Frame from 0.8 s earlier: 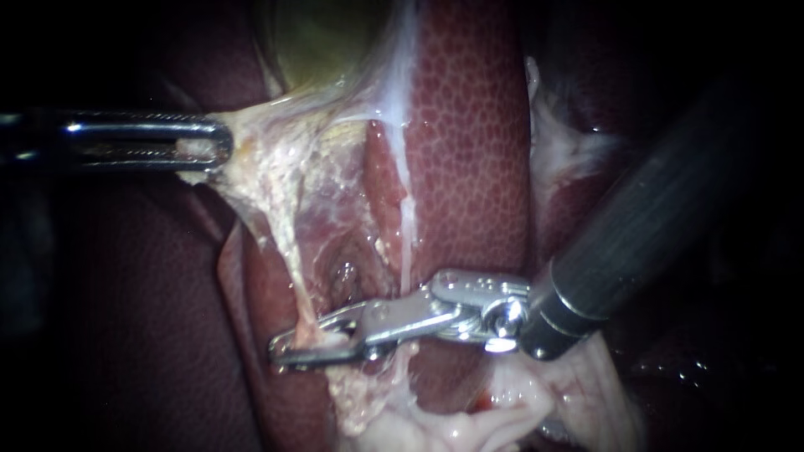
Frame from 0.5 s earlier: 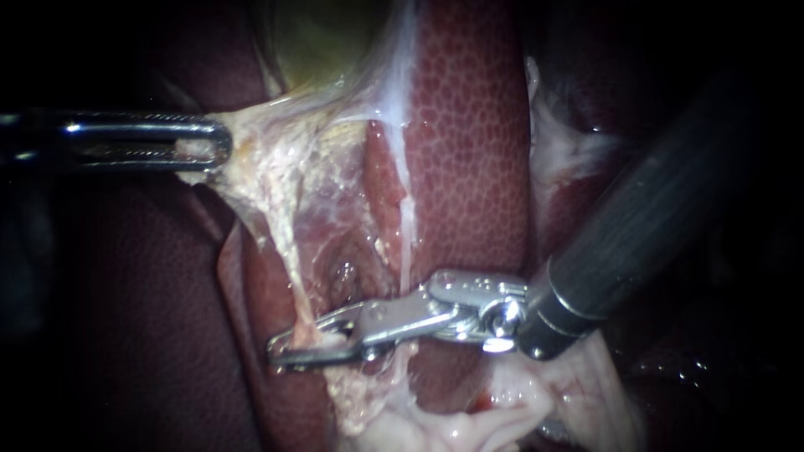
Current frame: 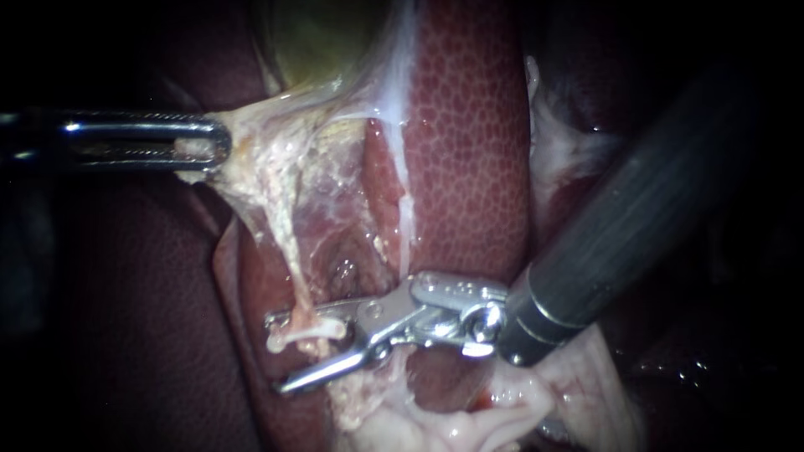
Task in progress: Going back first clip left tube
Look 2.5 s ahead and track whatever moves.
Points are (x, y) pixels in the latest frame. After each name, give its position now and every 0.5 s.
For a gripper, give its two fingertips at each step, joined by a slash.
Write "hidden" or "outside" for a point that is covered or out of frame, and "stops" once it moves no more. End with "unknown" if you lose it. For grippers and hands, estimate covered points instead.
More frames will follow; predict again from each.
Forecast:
white surgical clip: (306, 333) (310, 329) (311, 335) (315, 337) (341, 338) (361, 339)
pale cystic duct tissue: (276, 207) (275, 207) (274, 208) (280, 210) (319, 224) (351, 240)
left gripper: (231, 136)/(229, 153) (230, 137)/(228, 154) (226, 137)/(223, 154) (235, 139)/(232, 156) (286, 152)/(283, 167) (341, 173)/(337, 185)
right gripper: (266, 321)/(278, 388) (284, 297)/(299, 364) (387, 250)/(403, 321) (461, 222)/(479, 295) (483, 216)/(503, 291) (481, 218)/(500, 293)

